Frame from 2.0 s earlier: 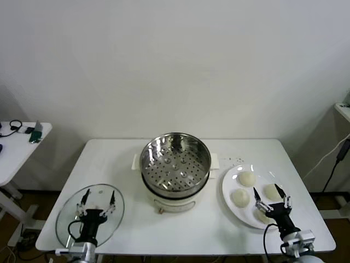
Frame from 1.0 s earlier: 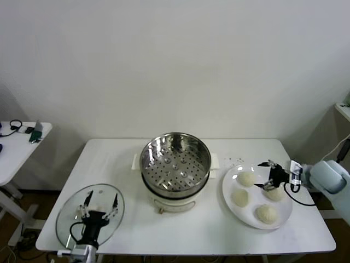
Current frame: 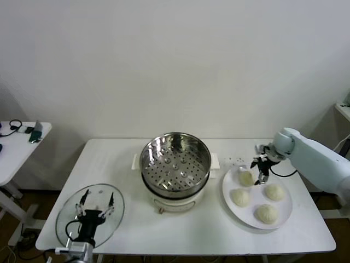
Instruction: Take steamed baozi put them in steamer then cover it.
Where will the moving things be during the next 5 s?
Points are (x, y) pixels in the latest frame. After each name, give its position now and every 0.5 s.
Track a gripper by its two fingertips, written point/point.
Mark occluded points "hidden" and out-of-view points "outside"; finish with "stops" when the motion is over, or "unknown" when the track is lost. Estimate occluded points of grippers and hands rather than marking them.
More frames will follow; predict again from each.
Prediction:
white steamed baozi: (247, 179) (246, 178) (245, 177) (243, 163) (228, 139) (205, 134) (184, 145) (179, 150) (178, 154) stops
robot's right gripper: (253, 169)/(256, 186) (247, 171)/(251, 187) (247, 172)/(251, 186) (243, 160)/(249, 174) (226, 127)/(239, 140) (188, 127)/(205, 134) (174, 143)/(191, 147) (172, 153)/(189, 156) (173, 148)/(192, 152) (194, 129)/(212, 141) (238, 153)/(247, 173)

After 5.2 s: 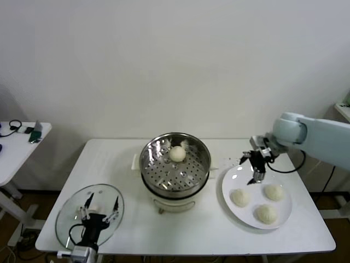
white steamed baozi: (240, 198) (240, 198) (240, 198) (240, 197) (241, 183) (230, 152) (198, 138) (170, 151) (161, 163) (161, 167) (161, 167)
robot's left gripper: (94, 193)/(117, 196) (91, 195)/(115, 198) (90, 196)/(113, 199) (90, 194)/(113, 197) (89, 196)/(112, 198) (92, 196)/(116, 199) (92, 197)/(116, 200) (93, 198)/(117, 201) (93, 198)/(116, 201) (92, 200)/(115, 203) (91, 201)/(115, 204)
robot's right gripper: (243, 167)/(250, 187) (246, 184)/(251, 203) (243, 189)/(248, 208) (241, 190)/(245, 207) (243, 181)/(246, 197) (235, 139)/(237, 155) (196, 131)/(198, 147) (170, 146)/(173, 161) (161, 158)/(164, 173) (162, 158)/(166, 175) (173, 145)/(179, 162)

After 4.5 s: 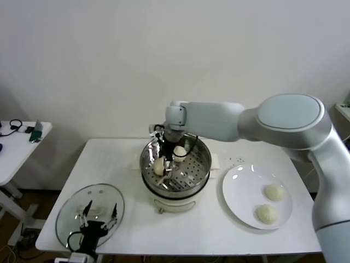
white steamed baozi: (266, 214) (266, 214) (266, 214) (266, 214) (266, 214) (266, 214) (266, 214) (265, 212) (257, 194) (238, 162) (200, 150)
robot's left gripper: (92, 200)/(115, 203) (91, 201)/(115, 204) (87, 196)/(111, 199) (85, 195)/(110, 198) (83, 195)/(108, 198) (82, 197)/(107, 199) (81, 198)/(106, 200) (81, 198)/(106, 200) (83, 198)/(107, 200) (85, 196)/(110, 199) (86, 197)/(111, 200)
robot's right gripper: (162, 158)/(166, 175) (173, 145)/(179, 162) (222, 153)/(230, 172) (253, 185)/(264, 206) (264, 200)/(274, 221) (265, 203)/(275, 223) (264, 205)/(274, 224) (263, 205)/(273, 222) (257, 189)/(268, 206) (233, 152)/(249, 164) (192, 147)/(211, 154)

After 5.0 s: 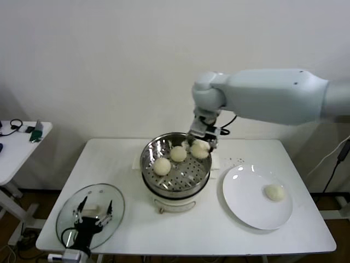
white steamed baozi: (200, 150) (192, 163) (183, 177) (179, 182) stops
white steamed baozi: (274, 192) (274, 192) (274, 192) (274, 192) (274, 192) (274, 192) (274, 192) (274, 192) (274, 192) (273, 191) (269, 183)
robot's right gripper: (192, 147)/(211, 154) (175, 168)/(194, 171) (173, 181)/(192, 182) (171, 175)/(193, 177) (189, 150)/(210, 161) (240, 145)/(251, 163) (274, 169)/(283, 189) (280, 181)/(288, 200) (275, 183)/(283, 202) (272, 185)/(279, 202) (271, 181)/(277, 197)

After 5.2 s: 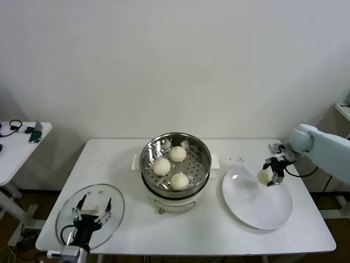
white steamed baozi: (266, 177) (236, 140) (199, 135) (196, 146) (194, 157) (192, 164) stops
robot's left gripper: (85, 195)/(109, 198) (92, 191)/(115, 195) (95, 189)/(119, 193) (95, 188)/(119, 193) (94, 188)/(118, 192) (94, 188)/(118, 192) (89, 186)/(113, 190) (86, 184)/(111, 187) (83, 182)/(108, 186) (80, 177)/(103, 186) (83, 184)/(94, 200)
robot's right gripper: (265, 171)/(270, 187) (238, 135)/(240, 150) (202, 130)/(203, 146) (194, 149)/(196, 165) (194, 156)/(197, 172) (194, 153)/(197, 171) (197, 135)/(197, 153) (205, 123)/(199, 142) (218, 129)/(205, 145) (246, 142)/(228, 152) (267, 167)/(246, 172)

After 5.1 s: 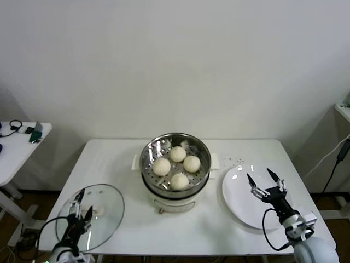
round glass lid: (90, 217) (90, 217) (90, 217) (90, 217) (89, 217) (85, 215) (76, 203) (81, 182) (112, 162) (150, 156) (174, 157)
robot's left gripper: (84, 188)/(92, 204) (85, 197)/(89, 214) (83, 195)/(87, 210) (82, 191)/(87, 205) (84, 194)/(87, 201) (85, 196)/(86, 197) (71, 184)/(72, 186) (65, 158)/(66, 159) (102, 139)/(103, 141) (142, 133)/(143, 134) (169, 134)/(169, 136)
robot's right gripper: (268, 169)/(248, 174) (272, 173)/(252, 178) (275, 177)/(254, 181) (275, 179)/(254, 184) (275, 181)/(254, 185) (276, 180)/(254, 185) (275, 177)/(254, 182) (270, 173)/(250, 178) (268, 171)/(248, 176) (272, 172)/(252, 177) (277, 174)/(257, 179)

